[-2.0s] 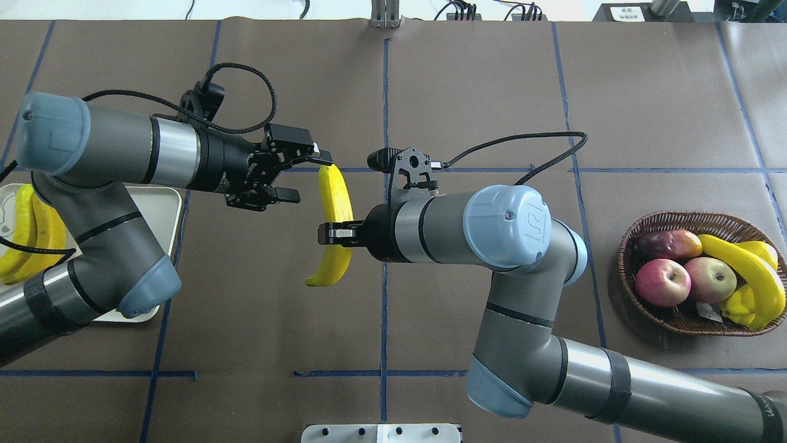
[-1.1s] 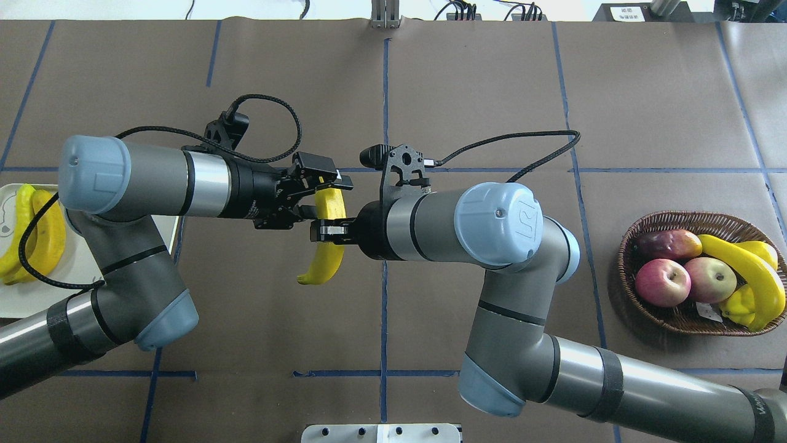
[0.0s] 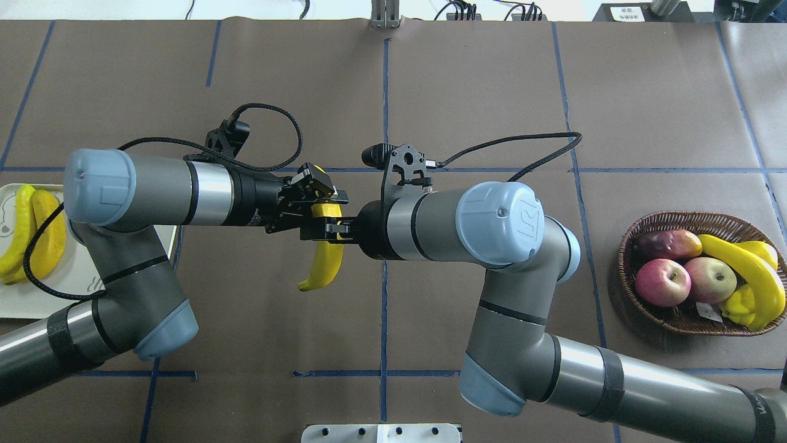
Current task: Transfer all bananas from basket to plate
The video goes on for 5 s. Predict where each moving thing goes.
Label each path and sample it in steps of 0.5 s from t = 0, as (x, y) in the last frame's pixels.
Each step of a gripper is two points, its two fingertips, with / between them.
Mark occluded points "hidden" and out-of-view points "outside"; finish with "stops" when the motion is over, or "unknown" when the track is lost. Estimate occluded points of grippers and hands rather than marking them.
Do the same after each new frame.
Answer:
yellow banana: (326, 230) (258, 235) (190, 240) (122, 244) (91, 237) (82, 233) stops
robot's left gripper: (336, 210)/(346, 199) (311, 212)/(321, 202) (227, 218)/(237, 208) (128, 228)/(138, 217) (77, 219)/(88, 209) (41, 216)/(67, 194) (31, 200)/(62, 170) (87, 223)/(119, 199) (122, 253)/(158, 236) (138, 248)/(179, 236) (167, 247)/(216, 242)
robot's right gripper: (305, 232)/(345, 234) (337, 228)/(384, 232) (399, 224)/(449, 229) (424, 231)/(477, 233) (420, 237)/(473, 238) (420, 237)/(473, 238) (448, 233)/(501, 233) (535, 254)/(588, 242) (638, 258)/(690, 236) (685, 257)/(735, 233) (709, 266)/(751, 243)

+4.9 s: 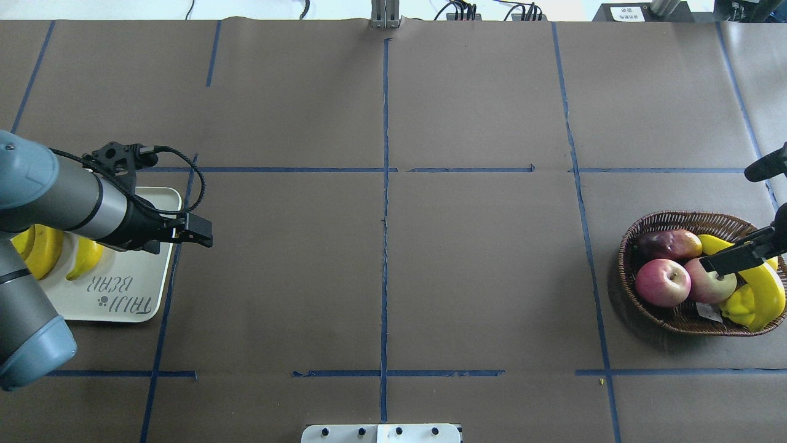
yellow banana: (753, 272) (753, 272) (753, 272) (753, 272) (753, 272) (748, 270) (740, 252) (673, 211) (549, 200) (451, 210) (398, 227)
robot's left gripper: (159, 249)/(207, 243) (182, 247)/(233, 242) (183, 247)/(234, 242) (183, 247)/(233, 242) (182, 247)/(232, 242) (182, 247)/(233, 242) (185, 247)/(235, 242) (196, 245)/(246, 239) (235, 246)/(284, 229) (269, 246)/(318, 219) (299, 249)/(345, 215)
robot's right gripper: (705, 265)/(749, 241) (741, 274)/(781, 257) (752, 276)/outside (748, 278)/(786, 271) (741, 289)/(772, 283) (739, 291)/(758, 287) (735, 274)/(749, 269) (670, 225)/(683, 221) (530, 216)/(545, 215) (438, 225)/(454, 225) (384, 245)/(402, 244)

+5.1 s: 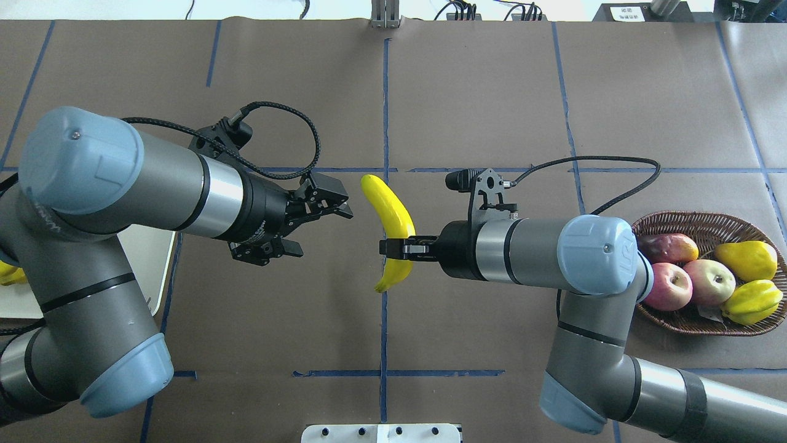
yellow banana: (392, 229) (380, 240) (371, 242) (366, 245) (362, 249) (362, 249) (361, 247) (358, 248) (355, 251) (319, 254) (252, 247)
robot's left gripper: (302, 248)/(347, 213) (322, 238)/(363, 201) (329, 240)/(369, 203) (342, 241)/(381, 204) (350, 241)/(380, 209) (352, 239)/(377, 213) (353, 237)/(375, 215) (356, 234)/(371, 218) (349, 235)/(364, 220) (315, 240)/(329, 226) (251, 238)/(268, 228)
robot's right gripper: (381, 247)/(399, 246) (367, 258)/(385, 258) (356, 259)/(375, 259) (349, 265)/(367, 264) (347, 266)/(366, 265) (347, 266)/(366, 265) (347, 266)/(366, 265) (346, 264)/(370, 264) (360, 256)/(404, 258) (435, 221)/(480, 229) (499, 226)/(544, 226)

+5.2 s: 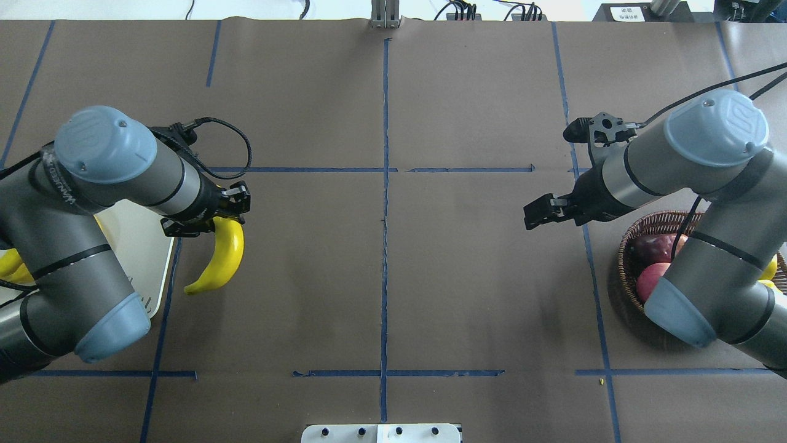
yellow banana: (224, 244) (173, 237) (124, 230) (111, 232) (100, 237) stops
robot's left gripper: (223, 230)/(241, 221) (160, 217)/(179, 208) (124, 213)/(142, 204) (109, 218)/(127, 211) (90, 227)/(111, 221) (54, 216)/(105, 204) outside/(26, 197) outside outside outside outside
robot's right gripper: (527, 225)/(572, 221) (593, 231)/(637, 217) (602, 233)/(645, 217) (602, 233)/(646, 217) (602, 234)/(646, 218) (606, 233)/(650, 217) (668, 227)/(710, 207) (765, 214)/outside outside outside outside

